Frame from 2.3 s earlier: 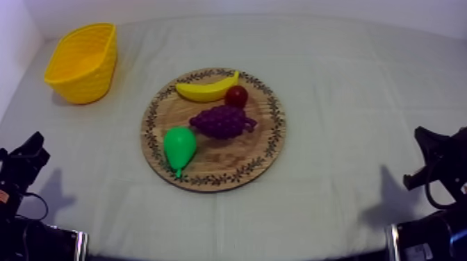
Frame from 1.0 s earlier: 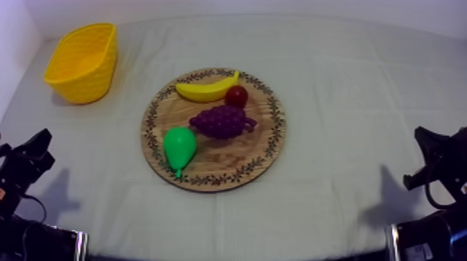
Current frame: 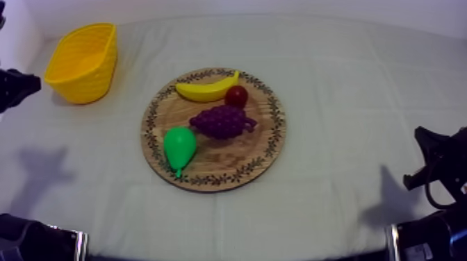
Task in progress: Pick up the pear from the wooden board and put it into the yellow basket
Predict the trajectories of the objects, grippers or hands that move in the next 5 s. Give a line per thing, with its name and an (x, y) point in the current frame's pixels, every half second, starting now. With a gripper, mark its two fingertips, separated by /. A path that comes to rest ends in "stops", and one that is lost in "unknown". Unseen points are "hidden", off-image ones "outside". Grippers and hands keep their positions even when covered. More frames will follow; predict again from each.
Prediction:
robot's left gripper: (37, 92)/(37, 92) (51, 86)/(51, 86) (93, 85)/(94, 85) (142, 92)/(142, 92) (161, 101)/(161, 101) (160, 102)/(162, 102) (157, 92)/(174, 94) (143, 92)/(189, 99) (145, 105)/(193, 116) (150, 133)/(195, 147) (156, 137)/(200, 150)

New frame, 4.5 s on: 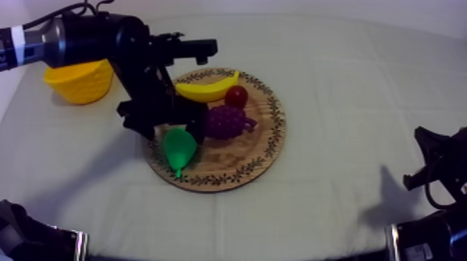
green toy pear: (180, 149) (180, 149) (179, 149) (179, 141) (174, 105) (161, 71) (136, 50) (100, 37) (65, 29) (54, 31) (59, 37)
robot's left gripper: (150, 133)/(195, 147) (156, 137)/(200, 150) (162, 141)/(194, 151) (164, 135)/(194, 145) (159, 100)/(191, 108) (145, 68)/(177, 73) (124, 51)/(154, 53) (87, 41)/(114, 39) (54, 34)/(79, 28) (39, 35)/(62, 28) (50, 40)/(73, 34)

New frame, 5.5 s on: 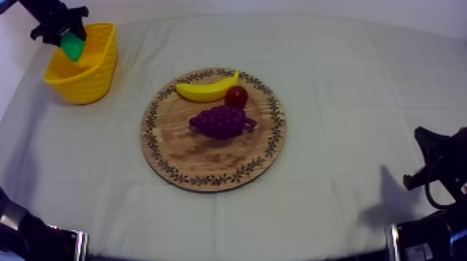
green toy pear: (72, 45) (82, 48) (92, 51) (101, 53) stops
robot's left gripper: (64, 50)/(85, 45) (71, 60)/(92, 55) (68, 67)/(98, 59) (66, 68)/(98, 60) (60, 65)/(94, 56) (49, 60)/(84, 50) (34, 60)/(70, 49) (20, 68)/(52, 56) (14, 87)/(41, 79) (13, 100)/(31, 95) (21, 100)/(24, 100)

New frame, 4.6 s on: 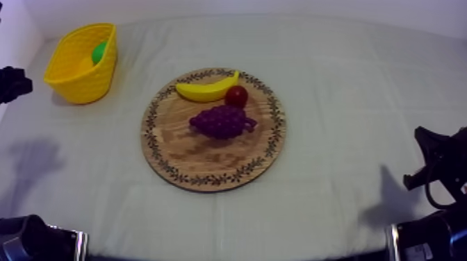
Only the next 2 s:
robot's left gripper: (13, 98)/(30, 94) (22, 103)/(24, 102) (32, 130)/(32, 130) (42, 143)/(42, 143) (47, 145)/(47, 145)

